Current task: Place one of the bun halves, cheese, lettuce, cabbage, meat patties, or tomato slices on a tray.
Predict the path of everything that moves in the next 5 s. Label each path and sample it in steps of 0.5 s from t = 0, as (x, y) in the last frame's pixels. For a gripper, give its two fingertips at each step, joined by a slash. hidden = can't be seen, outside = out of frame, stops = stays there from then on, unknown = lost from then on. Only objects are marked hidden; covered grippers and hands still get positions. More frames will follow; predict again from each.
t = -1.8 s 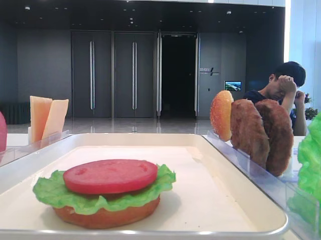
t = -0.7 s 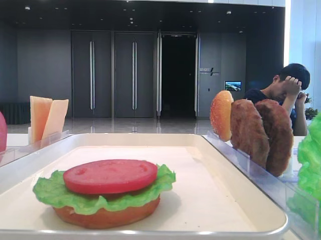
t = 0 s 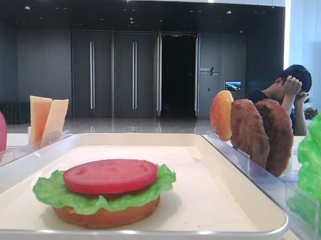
robot's right gripper: outside outside outside outside (307, 19)/outside (233, 41)/(264, 45) (224, 64)/(255, 67) (224, 84)/(255, 86) (224, 94)/(256, 96) (224, 94)/(255, 96) (224, 103)/(256, 105)

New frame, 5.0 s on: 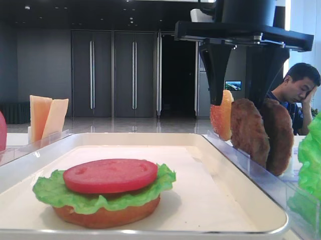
brown meat patty: (250, 136) (250, 136) (250, 136) (252, 136) (259, 118) (249, 77) (218, 35) (162, 16) (119, 25) (78, 40) (65, 90)
robot's right gripper: (224, 103)/(256, 105) (224, 113)/(256, 115) (230, 114)/(257, 114) (247, 114)/(258, 113) (255, 103)/(266, 102) (247, 58)/(258, 59) (232, 6)/(244, 9) outside outside (97, 4)/(110, 16) (86, 55)/(99, 66)

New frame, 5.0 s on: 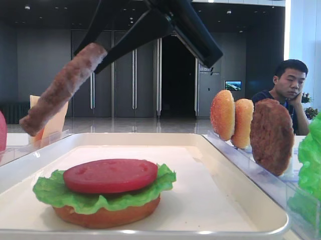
brown meat patty: (64, 89) (83, 102) (87, 116) (88, 130) (94, 136) (99, 138) (99, 143) (102, 145) (107, 149) (110, 156) (112, 162)
robot's right gripper: (84, 52)/(97, 64) (116, 69)/(126, 81) (102, 87)/(112, 99) (115, 88)/(124, 100) (114, 109)/(124, 120) (124, 104)/(133, 115) (124, 110)/(134, 121) (123, 107)/(138, 125) (122, 107)/(147, 134) (140, 104)/(169, 130) (168, 78)/(198, 98)

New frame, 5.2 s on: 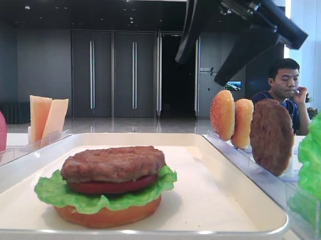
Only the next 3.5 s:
robot's right gripper: (181, 66)/(212, 84) (257, 36)/(291, 42) (288, 30)/(319, 32) outside outside outside stops

